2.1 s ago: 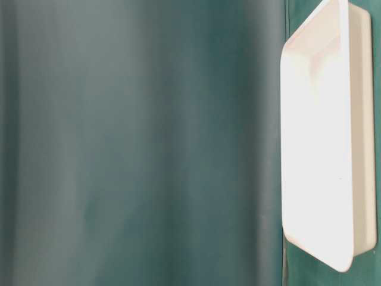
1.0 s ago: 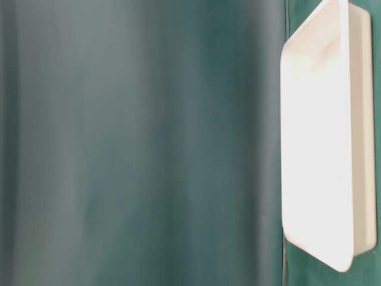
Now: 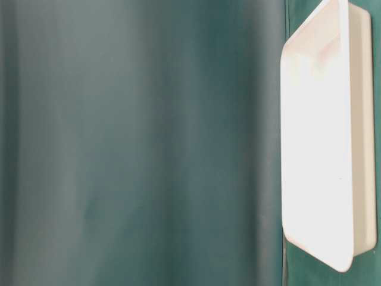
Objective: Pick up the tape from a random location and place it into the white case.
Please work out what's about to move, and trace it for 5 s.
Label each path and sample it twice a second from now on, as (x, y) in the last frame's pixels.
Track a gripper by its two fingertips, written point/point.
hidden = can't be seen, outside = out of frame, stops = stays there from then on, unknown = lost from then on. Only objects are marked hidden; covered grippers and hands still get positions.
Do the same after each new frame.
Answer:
left gripper: outside outside outside (133, 130)/(117, 126) (171, 51)/(154, 47) (216, 8)/(200, 1) (274, 20)/(261, 3) (331, 33)/(322, 6) (345, 43)/(335, 12) outside outside

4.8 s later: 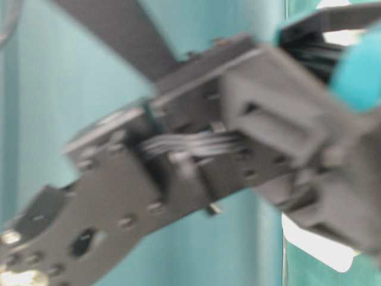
white tape roll: hidden hidden hidden hidden hidden (374, 95) (230, 82) (65, 65) (66, 69) (70, 67) (118, 79)
left gripper: outside outside outside outside outside (380, 42)/(380, 30) (238, 53)/(237, 41) (75, 63)/(72, 51) (76, 68)/(73, 56) (79, 66)/(76, 55) (123, 83)/(121, 77)

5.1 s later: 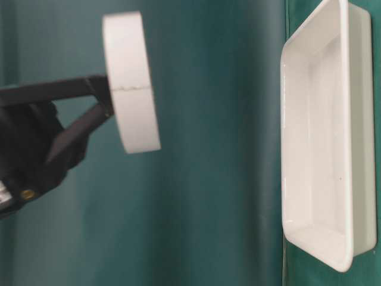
white tape roll: (131, 82) (151, 112) (160, 133) (163, 138) (194, 141) (231, 145) (269, 148) (305, 153) (326, 148) stops
left gripper: (135, 87)/(132, 82) (154, 116)/(152, 113) (163, 137)/(161, 134) (166, 142)/(163, 139) (197, 145)/(195, 142) (235, 149)/(233, 145) (273, 152)/(270, 148) (310, 156)/(308, 153) (319, 143)/(317, 140) (297, 144)/(295, 141) (267, 151)/(264, 147)

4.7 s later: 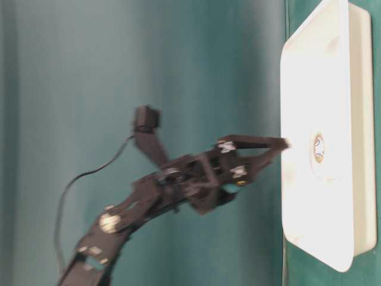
left gripper: (289, 145)/(286, 142) (255, 155)/(252, 150) (229, 165)/(225, 157) (204, 200)/(199, 191) (142, 263)/(136, 257) outside outside outside outside outside outside

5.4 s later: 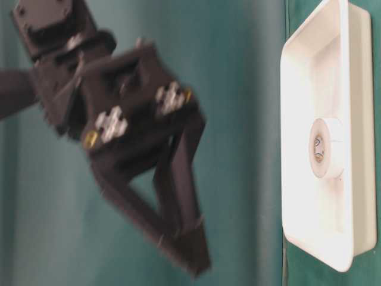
right gripper: (206, 270)/(196, 275) (210, 285)/(200, 285) (272, 282)/(265, 280) (330, 273)/(333, 265) (328, 276)/(331, 268) (333, 276)/(336, 268) (346, 276)/(348, 268) outside outside outside outside

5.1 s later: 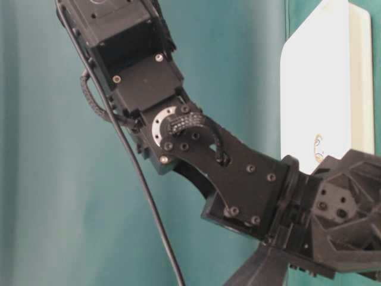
yellow tape roll: hidden (379, 261) (299, 239) (243, 224) (231, 222) (231, 222) (230, 219) (223, 196) (218, 176) (226, 126) (233, 92)
right gripper: outside outside outside (249, 225)/(248, 220) (237, 223)/(236, 217) (237, 223)/(235, 217) (236, 221)/(234, 216) (228, 194)/(226, 190) (224, 173)/(222, 170) (232, 124)/(229, 121) (238, 91)/(235, 88)

